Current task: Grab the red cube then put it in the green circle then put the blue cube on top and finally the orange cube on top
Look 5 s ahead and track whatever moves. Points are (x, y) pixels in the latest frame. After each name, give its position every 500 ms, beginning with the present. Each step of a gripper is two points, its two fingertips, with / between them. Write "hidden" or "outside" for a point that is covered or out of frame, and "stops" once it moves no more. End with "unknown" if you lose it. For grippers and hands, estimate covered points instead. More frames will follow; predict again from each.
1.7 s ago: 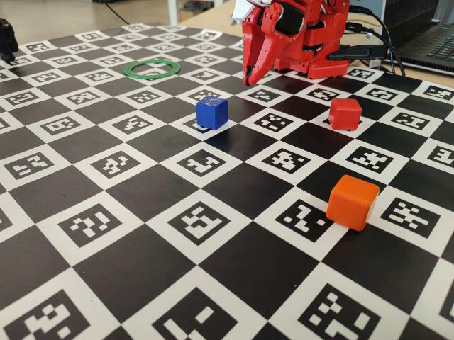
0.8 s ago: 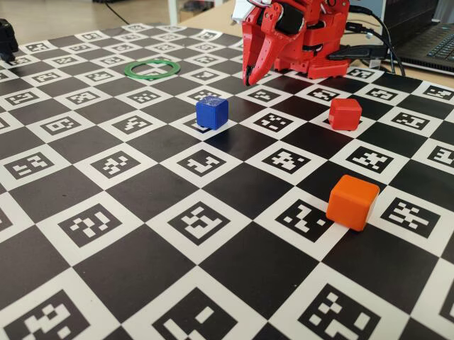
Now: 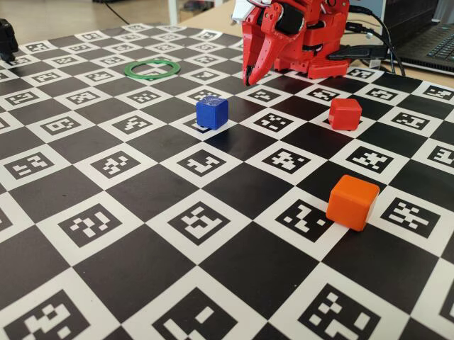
red robot gripper: (250, 84)/(245, 84) (250, 84)/(245, 84) (250, 84)/(245, 84) (250, 84)/(245, 84) (250, 84)/(245, 84) (250, 84)/(245, 84) (260, 87)/(255, 88) (296, 19)/(297, 24) (369, 15)/(357, 10) (373, 51)/(360, 41) (368, 98)/(356, 83)

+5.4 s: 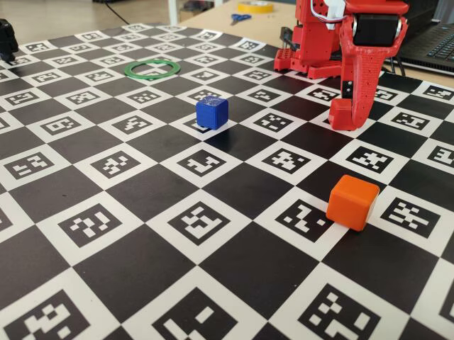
red cube: (345, 114) (345, 114) (344, 113) (343, 110) hidden hidden hidden hidden (152, 47) (153, 51) (154, 57)
red robot gripper: (358, 127)/(348, 110) (351, 137)/(343, 115) (346, 130)/(342, 115) (343, 127)/(341, 113) outside outside outside outside (140, 55)/(160, 50) (141, 59)/(160, 53) (143, 65)/(162, 59)

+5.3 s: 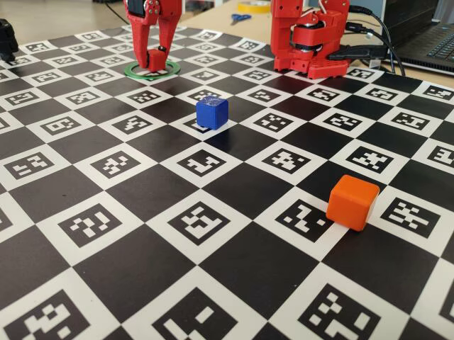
red robot gripper: (143, 68)/(162, 62) (135, 66)/(163, 60) (126, 56)/(162, 50) outside outside (200, 56)/(235, 45) (197, 79)/(231, 66) (193, 108)/(226, 91) (191, 129)/(223, 110) (194, 129)/(223, 110) (206, 126)/(222, 112)

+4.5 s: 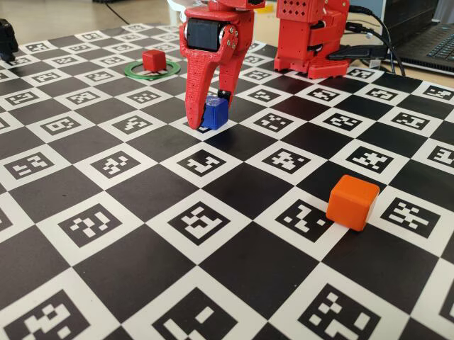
blue cube: (212, 113) (214, 112) (210, 74) (167, 6) hidden hidden hidden (153, 40) stops
red robot gripper: (194, 129)/(223, 110) (206, 126)/(222, 112) (201, 88)/(219, 74) (155, 14)/(178, 8) outside outside outside (143, 47)/(162, 42) (140, 49)/(164, 45) (130, 51)/(168, 47) outside

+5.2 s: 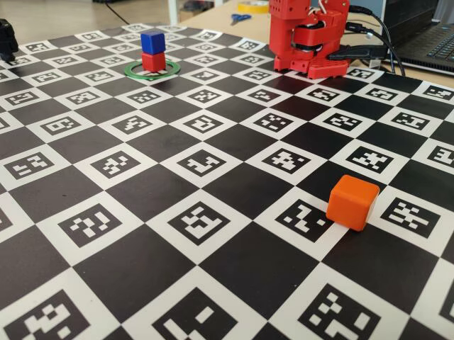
orange cube: (353, 203) (353, 203) (353, 203) (353, 203) (353, 203) (353, 203) (353, 203) (353, 202) (341, 172) (323, 130) hidden
red robot gripper: outside (277, 12)/(302, 2) (305, 63)/(329, 53) (357, 116)/(375, 94) (373, 157)/(392, 131) (352, 196)/(379, 163) (331, 234)/(366, 195) (342, 226)/(368, 196) (335, 191)/(357, 167) (318, 145)/(339, 123) outside

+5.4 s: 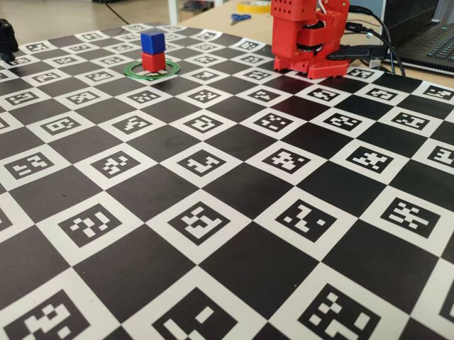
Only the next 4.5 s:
orange cube: hidden hidden hidden (149, 6) (152, 17) (153, 22) stops
red robot gripper: outside outside outside (138, 11)/(160, 6) (141, 23)/(163, 18) (142, 28)/(163, 24) (140, 29)/(163, 25) (126, 30)/(162, 25) outside outside

